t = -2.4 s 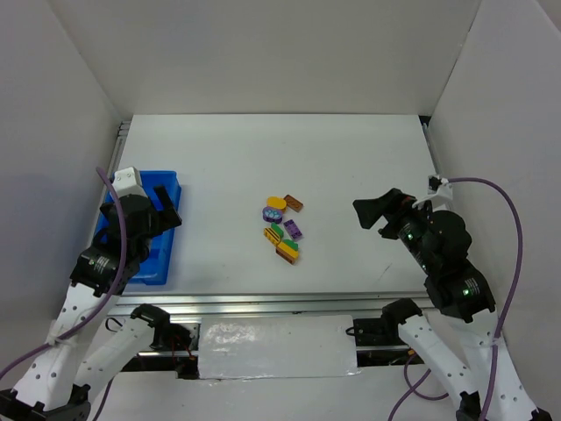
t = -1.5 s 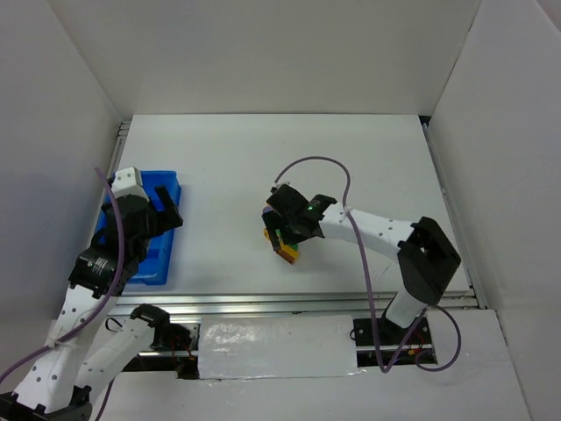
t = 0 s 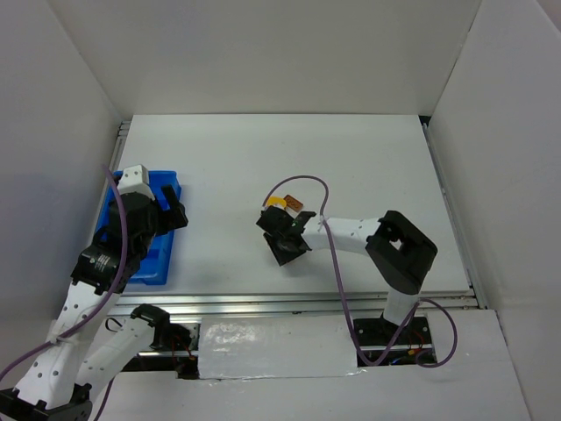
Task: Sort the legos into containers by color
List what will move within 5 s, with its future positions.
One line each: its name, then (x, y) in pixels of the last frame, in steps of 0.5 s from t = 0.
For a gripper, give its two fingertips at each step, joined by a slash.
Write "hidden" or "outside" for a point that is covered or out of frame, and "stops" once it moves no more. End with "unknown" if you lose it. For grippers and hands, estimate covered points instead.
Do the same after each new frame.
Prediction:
brown flat lego plate: hidden hidden (251, 235) (245, 237) hidden (243, 249) (236, 262) stops
yellow lego brick: hidden hidden hidden (249, 230) (247, 230) (249, 245) (243, 261) stops
green rounded lego brick: hidden hidden hidden (253, 224) (254, 226) (256, 239) (252, 256) stops
robot's left gripper: (150, 213)/(182, 205) (161, 214)/(192, 208) (224, 223)/(241, 219) (242, 230)/(253, 228) (245, 230)/(251, 229) (247, 239)/(251, 245) (244, 255)/(243, 265) stops
robot's right gripper: (282, 261)/(292, 255) (276, 261)/(287, 254) (252, 248)/(263, 242) (245, 244)/(257, 238) (234, 257)/(260, 241) (273, 264)/(281, 240) (263, 273)/(263, 252) (251, 272)/(251, 256) (245, 274)/(243, 256) (238, 275)/(239, 258) (238, 279)/(241, 261)

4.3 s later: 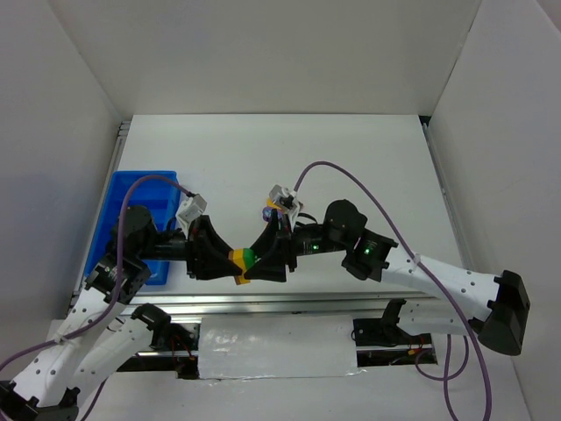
yellow lego brick: (241, 266) (241, 262) (240, 264) (241, 263) (242, 262) (244, 260) (246, 259) (245, 259) (244, 258) (247, 258) (254, 252)
green rounded lego brick: (250, 261) (251, 258) (251, 259) (251, 258) (251, 258) (253, 256) (257, 254) (256, 253) (253, 253) (256, 252) (263, 247)
robot's left gripper: (244, 261)/(243, 270) (245, 259)/(244, 268) (244, 259)/(243, 269) (244, 259)/(243, 269) (245, 258)/(244, 268) (245, 252)/(242, 277) (243, 248)/(241, 274) (244, 247)/(242, 266) (245, 249)/(244, 259) (245, 251)/(245, 261) (243, 258)/(241, 269)
robot's right gripper: (243, 275)/(242, 257) (236, 279)/(238, 262) (241, 279)/(244, 257) (242, 277)/(244, 260) (243, 274)/(245, 264) (244, 274)/(245, 263) (249, 271)/(248, 260) (245, 272)/(245, 261) (244, 269)/(244, 259) (249, 268)/(250, 258) (257, 263)/(257, 253)

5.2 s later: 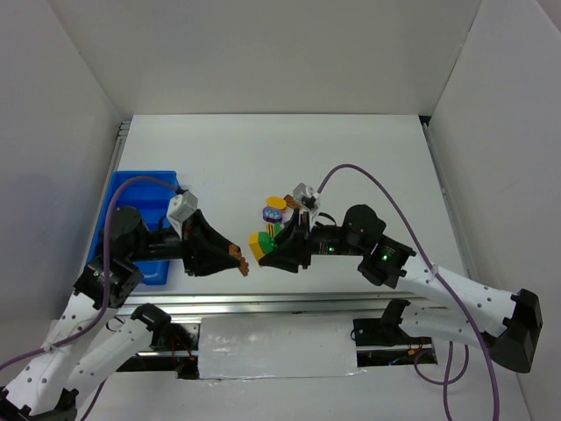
brown flat lego plate: (239, 261) (207, 235) (175, 210) (143, 184) (149, 192) hidden (150, 192) stops
yellow lego brick: (257, 249) (265, 249) (273, 249) (281, 249) (278, 252) (270, 248) (258, 245) (250, 245) stops
green rounded lego brick: (266, 244) (275, 244) (283, 245) (291, 246) (288, 249) (279, 243) (267, 239) (259, 239) (255, 239) (256, 241) (258, 244)
robot's left gripper: (241, 250)/(242, 260) (167, 183)/(178, 177) (134, 189)/(140, 180) (133, 185)/(138, 175) (130, 190)/(142, 166) (216, 182)/(229, 180) (241, 218)/(244, 236) (246, 230)/(246, 245) (247, 233)/(247, 242) (248, 233)/(248, 242) (250, 237)/(249, 247)
robot's right gripper: (259, 258)/(261, 248) (274, 244)/(277, 234) (279, 255)/(282, 245) (283, 260)/(285, 250) (280, 264)/(283, 254) (271, 257)/(274, 249) (259, 253)/(261, 246) (251, 255)/(252, 247) (248, 255)/(248, 247) (247, 257)/(247, 245) (259, 259)/(259, 237)

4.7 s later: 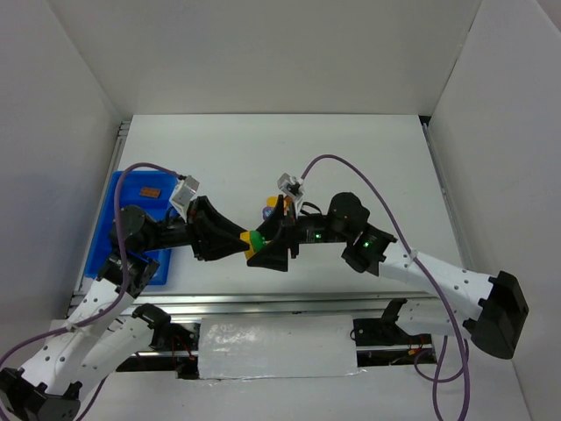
yellow lego brick: (248, 246) (249, 249) (250, 252) (238, 231) (183, 205) (134, 206) (137, 203) (139, 212) hidden (134, 217) (134, 217)
green rounded lego brick: (258, 242) (258, 244) (258, 247) (278, 228) (287, 227) (290, 234) (290, 238) (286, 238) (277, 236) (274, 237) (270, 239)
robot's left gripper: (250, 235)/(249, 244) (250, 239)/(249, 248) (250, 240)/(249, 250) (249, 237)/(250, 246) (132, 195)/(140, 185) (120, 208)/(123, 197) (123, 204)/(125, 194) (115, 207)/(118, 179) (211, 171)/(224, 164) (262, 219)/(266, 233) (268, 226)/(269, 237)
robot's right gripper: (247, 261)/(248, 238) (259, 254)/(260, 242) (257, 254)/(257, 245) (274, 240)/(275, 231) (285, 230)/(288, 222) (289, 240)/(293, 232) (289, 244)/(292, 235) (286, 244)/(289, 236) (276, 240)/(279, 234) (272, 242)/(273, 235) (269, 244)/(269, 237)

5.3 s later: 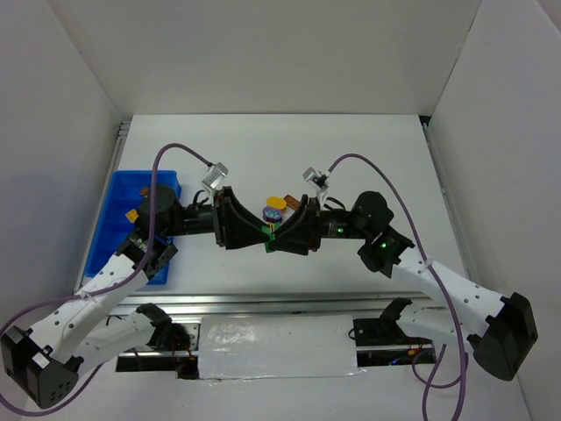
green rounded lego brick: (269, 239) (274, 237) (171, 187) (136, 225) (135, 231) (134, 240) (131, 244) hidden hidden hidden hidden
purple lego brick: hidden hidden hidden (293, 229) (293, 229) (293, 229) (293, 229) (293, 229) (293, 229) (293, 229) (270, 228)
robot's left gripper: (269, 229)/(270, 238) (271, 226)/(274, 232) (170, 178)/(178, 173) (124, 229)/(127, 217) (123, 235)/(125, 223) (121, 240)/(126, 215) (153, 187)/(174, 168) (171, 210)/(197, 204) (172, 213)/(198, 208) (173, 213)/(199, 208) (202, 214)/(221, 215)
robot's right gripper: (268, 243)/(268, 236) (267, 245)/(269, 227) (278, 227)/(291, 213) (277, 234)/(291, 222) (278, 238)/(290, 224) (278, 235)/(291, 223) (284, 223)/(307, 221) (287, 228)/(307, 226) (286, 233)/(303, 230) (288, 233)/(298, 231) (282, 225)/(292, 223)

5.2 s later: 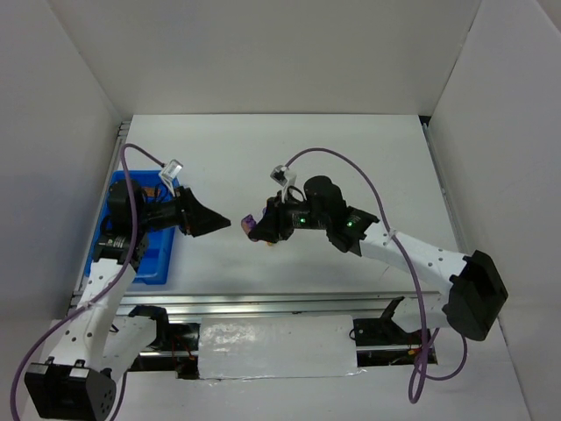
purple lego brick: (250, 227) (236, 236) (229, 231) (205, 225) (129, 244) (121, 255) (124, 260) (127, 266) stops
robot's left gripper: (222, 217)/(230, 221) (227, 222)/(230, 231) (228, 226)/(229, 230) (212, 206)/(219, 206) (114, 249)/(120, 237) (115, 264)/(120, 252) (119, 266)/(123, 251) (113, 268)/(122, 238) (141, 211)/(161, 190) (247, 196)/(274, 197) (261, 201)/(287, 206)
robot's right gripper: (250, 233)/(256, 228) (236, 245)/(236, 239) (228, 241)/(228, 235) (247, 233)/(254, 221) (270, 232)/(284, 224) (272, 235)/(287, 226) (273, 233)/(289, 225) (274, 231)/(291, 223) (277, 227)/(300, 227) (327, 193)/(350, 207) (335, 202)/(360, 214)

